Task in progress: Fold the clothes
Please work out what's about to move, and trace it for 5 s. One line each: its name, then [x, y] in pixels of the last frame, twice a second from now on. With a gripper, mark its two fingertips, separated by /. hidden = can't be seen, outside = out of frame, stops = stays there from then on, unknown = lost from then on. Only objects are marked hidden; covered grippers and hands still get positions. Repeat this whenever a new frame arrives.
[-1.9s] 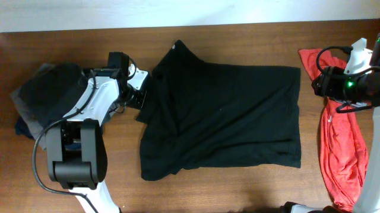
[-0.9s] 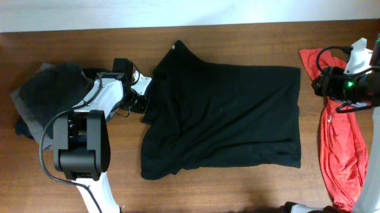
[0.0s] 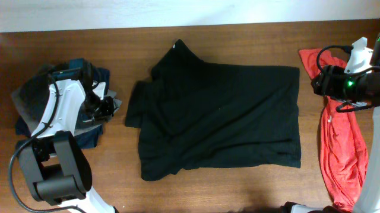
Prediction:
black t-shirt: [214, 114] [214, 114] [214, 114] [212, 113] [210, 111] [209, 110] [210, 109] [211, 109] [211, 106] [210, 98] [210, 98]
robot's left gripper: [107, 122]/[107, 122] [124, 91]/[138, 92] [152, 96]/[154, 96] [133, 99]/[133, 99] [133, 99]/[133, 99] [128, 80]/[129, 80] [128, 82]/[132, 82] [167, 72]/[167, 72] [168, 75]/[168, 75] [166, 58]/[166, 58] [136, 25]/[146, 26]
robot's right gripper: [313, 82]/[333, 89] [301, 91]/[318, 98] [300, 88]/[319, 96] [301, 96]/[301, 97] [275, 110]/[275, 110] [289, 108]/[291, 110] [297, 88]/[305, 92] [280, 92]/[280, 92] [271, 94]/[272, 95] [264, 75]/[264, 75] [276, 65]/[285, 68]

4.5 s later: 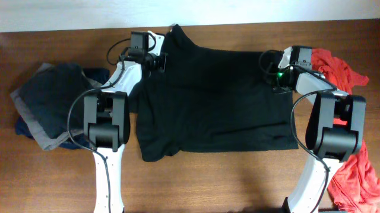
robot's left gripper: [166, 58]/[166, 58] [136, 25]/[146, 26] [111, 26]/[124, 28] [76, 90]/[101, 96] [151, 147]/[161, 149] [164, 157]/[175, 163] [164, 152]/[175, 159] [168, 153]/[168, 153] [167, 162]/[167, 162] [168, 169]/[168, 169] [168, 170]/[168, 170]
robot's right gripper: [264, 75]/[264, 75] [276, 65]/[285, 68] [311, 62]/[330, 63] [305, 118]/[329, 125] [285, 130]/[303, 140] [284, 129]/[302, 139] [284, 129]/[302, 138] [284, 128]/[302, 138] [284, 128]/[302, 137] [284, 128]/[304, 138] [282, 151]/[294, 159]

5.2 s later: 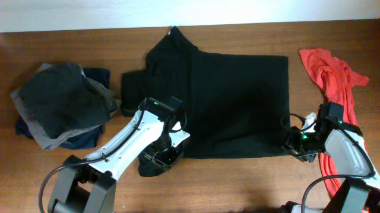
robot's right gripper: [278, 144]/[287, 150] [278, 137]/[287, 141] [280, 139]/[286, 142] [285, 138]/[287, 139] [295, 139]/[296, 140] [282, 144]/[293, 151] [274, 149]/[282, 154] [278, 150]/[279, 151] [281, 145]/[284, 146] [276, 143]/[288, 149] [276, 147]/[283, 151]

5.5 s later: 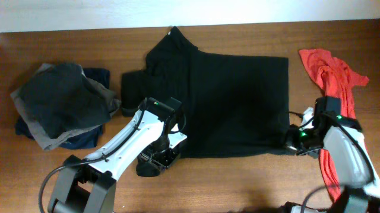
black t-shirt: [207, 104] [206, 105] [205, 106] [205, 106] [205, 106] [205, 106] [205, 106] [205, 105] [205, 100] [206, 95] [208, 91]
robot's left gripper: [163, 171]/[163, 171] [160, 173]/[160, 173] [152, 169]/[159, 172] [118, 164]/[135, 158] [140, 181]/[151, 174] [129, 177]/[142, 169] [143, 177]/[143, 177] [135, 172]/[135, 172] [122, 138]/[122, 138] [131, 108]/[131, 108] [133, 92]/[135, 91]
robot's right gripper: [286, 147]/[287, 147] [292, 148]/[293, 148] [291, 145]/[291, 145] [290, 146]/[291, 146] [290, 147]/[290, 147] [290, 148]/[290, 148] [290, 148]/[290, 148] [292, 149]/[293, 150] [295, 129]/[296, 129] [295, 107]/[296, 107] [292, 95]/[297, 97]

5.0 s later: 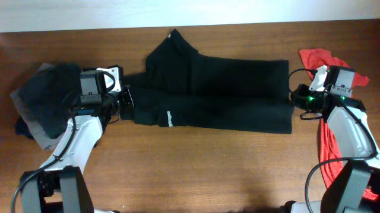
black t-shirt: [208, 91] [208, 91] [208, 91] [209, 93] [214, 101] [217, 114] stops
robot's left gripper: [133, 92]/[135, 91] [120, 114]/[138, 107] [135, 118]/[148, 116] [139, 117]/[141, 117] [140, 135]/[140, 134] [135, 143]/[150, 138] [132, 82]/[150, 84] [160, 55]/[175, 60] [182, 51]/[192, 56] [183, 61]/[183, 61] [181, 59]/[181, 59]
robot's right gripper: [292, 95]/[297, 97] [287, 112]/[299, 119] [286, 120]/[298, 127] [280, 124]/[282, 126] [300, 145]/[300, 145] [301, 146]/[317, 156] [306, 116]/[324, 128] [295, 95]/[314, 104] [294, 96]/[313, 105] [300, 94]/[308, 98] [293, 82]/[306, 88]

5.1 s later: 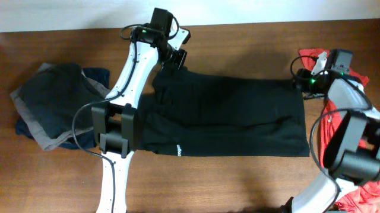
black t-shirt: [218, 115] [218, 116] [219, 119] [218, 122] [215, 126] [212, 129] [211, 130] [211, 130] [211, 130] [210, 130] [234, 131]
robot's left gripper: [181, 61]/[181, 62] [179, 70]/[180, 70] [172, 74]/[172, 74] [159, 87]/[160, 87] [156, 108]/[156, 109] [146, 116]/[163, 121] [131, 105]/[148, 109] [92, 84]/[121, 85] [93, 83]/[121, 84] [93, 90]/[121, 91] [93, 90]/[121, 90]
robot's right gripper: [292, 80]/[306, 86] [294, 81]/[300, 84] [301, 85]/[301, 86] [311, 96]/[311, 96] [310, 111]/[311, 111] [306, 115]/[320, 119] [307, 110]/[325, 120] [299, 127]/[314, 140] [290, 124]/[304, 136] [287, 137]/[288, 138] [324, 128]/[325, 129]

